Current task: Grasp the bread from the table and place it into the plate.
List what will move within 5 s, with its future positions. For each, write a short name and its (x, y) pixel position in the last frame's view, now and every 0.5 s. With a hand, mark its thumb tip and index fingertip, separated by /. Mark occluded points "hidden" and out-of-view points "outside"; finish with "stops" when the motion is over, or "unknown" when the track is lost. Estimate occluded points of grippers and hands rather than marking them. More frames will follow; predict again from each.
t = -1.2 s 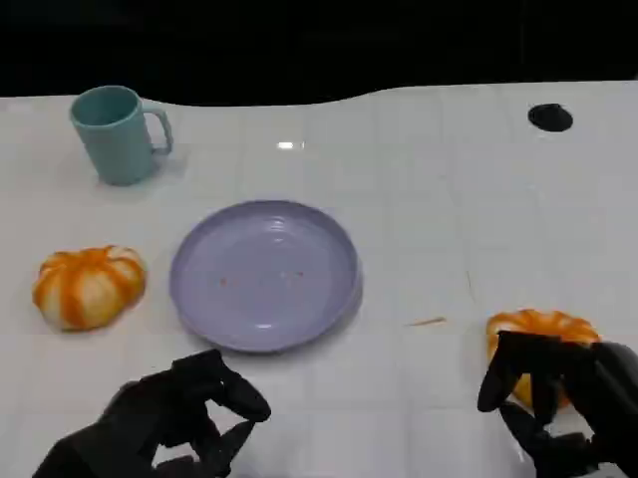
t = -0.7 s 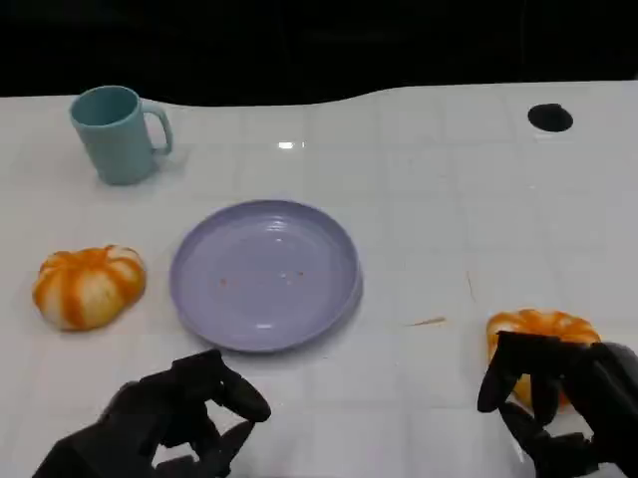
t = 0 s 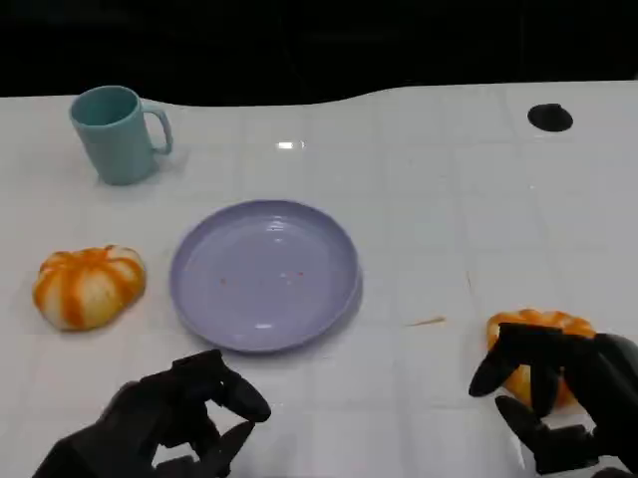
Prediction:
orange-striped bread bun: (543, 357) (543, 357) (543, 357) (537, 350) (527, 338) (518, 324) (500, 305) (435, 279) (357, 266) (308, 256) (287, 271)
left black robot hand: (252, 422)/(268, 415) (254, 423)/(269, 416) (255, 424)/(271, 417) (257, 424)/(273, 418) (259, 425)/(275, 419) (260, 425)/(276, 419) (262, 425)/(278, 418) (266, 426)/(281, 420) (269, 434)/(285, 428) stops
right black robot hand: (496, 398)/(472, 393) (524, 404)/(482, 353) (546, 414)/(494, 322) (537, 404)/(491, 308) (517, 381)/(486, 302) (499, 360)/(481, 297) (479, 347)/(463, 294) (415, 323)/(400, 269) (339, 306)/(324, 257) (290, 284)/(274, 229) (282, 285)/(263, 217)

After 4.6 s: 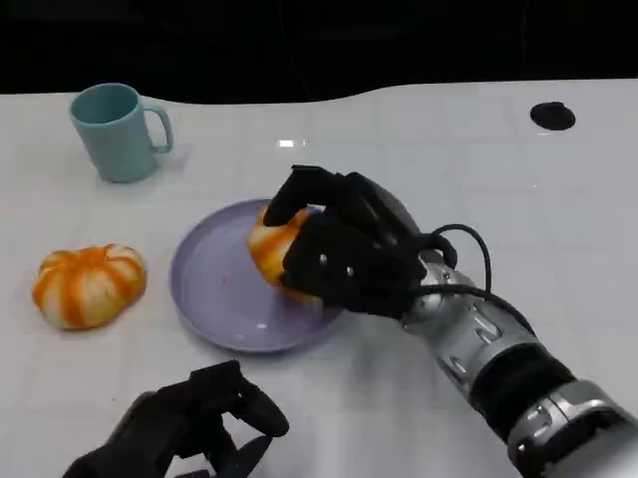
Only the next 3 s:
orange-striped bread bun: (299, 254) (284, 275) (272, 292) stops
right black robot hand: (281, 280)/(265, 223) (283, 286)/(263, 215) (297, 298)/(273, 217) (363, 328)/(331, 254) (445, 358)/(410, 318) (521, 386)/(491, 395) (537, 402)/(510, 417)

